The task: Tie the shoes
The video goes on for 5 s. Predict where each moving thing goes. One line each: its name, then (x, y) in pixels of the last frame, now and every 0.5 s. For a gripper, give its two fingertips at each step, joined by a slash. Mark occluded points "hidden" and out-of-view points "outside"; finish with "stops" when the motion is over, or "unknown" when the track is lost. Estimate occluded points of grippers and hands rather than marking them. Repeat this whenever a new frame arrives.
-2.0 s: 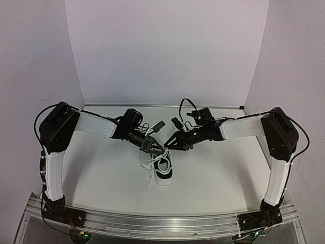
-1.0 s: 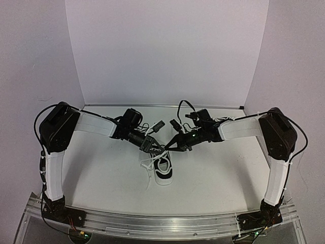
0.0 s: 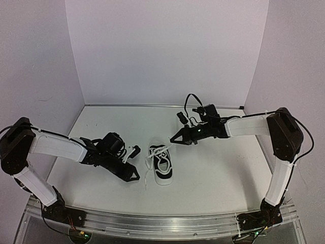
white shoelace: (155, 159) (155, 159) (156, 157) (159, 153) (161, 151) (161, 154) (161, 157) stops
left gripper: (139, 179)/(140, 177) (148, 180)/(150, 177) (143, 177)/(145, 175) (120, 167)/(122, 165) (105, 152)/(107, 150) (111, 156)/(114, 154) (117, 161)/(121, 158) (120, 138)/(125, 129) (127, 147)/(133, 143) (131, 155)/(138, 153) (135, 156)/(139, 156)
right gripper: (170, 140)/(171, 142) (171, 140)/(171, 142) (177, 137)/(178, 139) (200, 135)/(201, 136) (221, 141)/(223, 143) (220, 146)/(224, 149) (218, 150)/(225, 156) (211, 106)/(213, 109) (200, 108)/(201, 110) (198, 114)/(199, 116) (196, 121)/(197, 123)

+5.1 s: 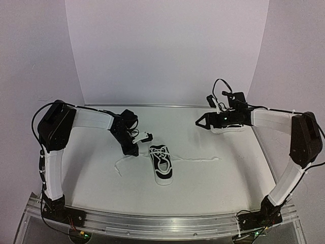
left gripper: (136, 156)/(138, 156) (144, 147)/(146, 145) (150, 141)/(151, 140) (150, 144)/(151, 142) (151, 147)/(152, 145) (145, 153)/(147, 151) (137, 160)/(140, 159) (139, 160)/(142, 159) (141, 157)/(143, 156) (152, 152)/(153, 150) (155, 152)/(156, 151)
right gripper: (195, 123)/(197, 125) (195, 140)/(201, 142) (197, 158)/(204, 159) (201, 162)/(205, 163) (197, 150)/(199, 150) (191, 136)/(193, 137) (195, 139)/(196, 141) (196, 138)/(197, 140) (196, 138)/(197, 140) (196, 136)/(197, 138) (170, 131)/(171, 133)

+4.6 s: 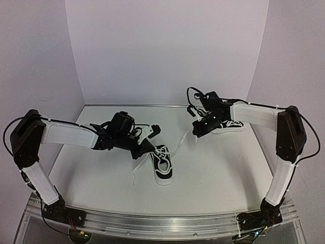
white shoelace: (162, 152) (158, 153) (155, 155) (155, 156) (154, 157) (154, 157) (154, 157) (154, 157) (154, 158) (153, 158) (151, 158)
left gripper: (154, 150)/(155, 149) (156, 153)/(157, 151) (157, 154)/(158, 153) (158, 153)/(159, 152) (158, 154)/(159, 152) (158, 154)/(159, 152) (150, 141)/(152, 138) (143, 132)/(145, 129) (147, 140)/(150, 137) (142, 145)/(144, 143) (129, 151)/(131, 150)
right gripper: (196, 136)/(198, 137) (163, 130)/(165, 132) (148, 131)/(149, 132) (161, 141)/(163, 143) (157, 144)/(159, 147) (157, 149)/(159, 152) (158, 151)/(159, 152) (158, 153)/(159, 154) stops

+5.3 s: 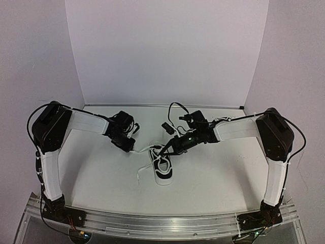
white shoelace: (151, 159) (151, 158) (150, 152) (148, 153) (151, 154) (155, 155) (160, 157) (165, 158) (165, 161) stops
left gripper: (127, 152)/(129, 151) (130, 147)/(132, 146) (125, 117)/(126, 116) (114, 126)/(115, 124) (121, 141)/(122, 139) (149, 147)/(150, 145) (177, 153)/(178, 151) (202, 158)/(203, 156) (186, 151)/(187, 148) (143, 132)/(144, 128) (137, 142)/(138, 139)
right gripper: (158, 154)/(159, 156) (158, 154)/(159, 156) (158, 154)/(159, 156) (160, 150)/(161, 152) (165, 142)/(165, 143) (166, 141)/(167, 142) (168, 140)/(169, 142) (169, 139)/(170, 141) (167, 140)/(168, 141) (151, 145)/(153, 147) (146, 150)/(147, 152)

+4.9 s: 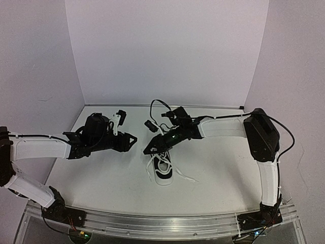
left gripper: (136, 141)/(137, 138) (146, 143)/(147, 141) (153, 153)/(154, 150) (154, 154)/(155, 151) (154, 154)/(155, 151) (151, 153)/(152, 151) (146, 155)/(147, 152) (152, 146)/(153, 144) (152, 153)/(154, 150) (149, 152)/(149, 147) (147, 146)/(142, 138)
right gripper: (143, 152)/(145, 154) (161, 134)/(162, 136) (162, 145)/(163, 147) (158, 146)/(160, 148) (158, 149)/(160, 151) stops

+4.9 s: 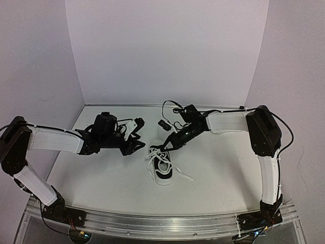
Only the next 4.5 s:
left gripper: (145, 145)/(141, 137) (156, 151)/(152, 144) (160, 156)/(158, 150) (160, 157)/(159, 152) (160, 155)/(159, 152) (162, 152)/(162, 150) (166, 150)/(165, 148) (168, 149)/(167, 146) stops

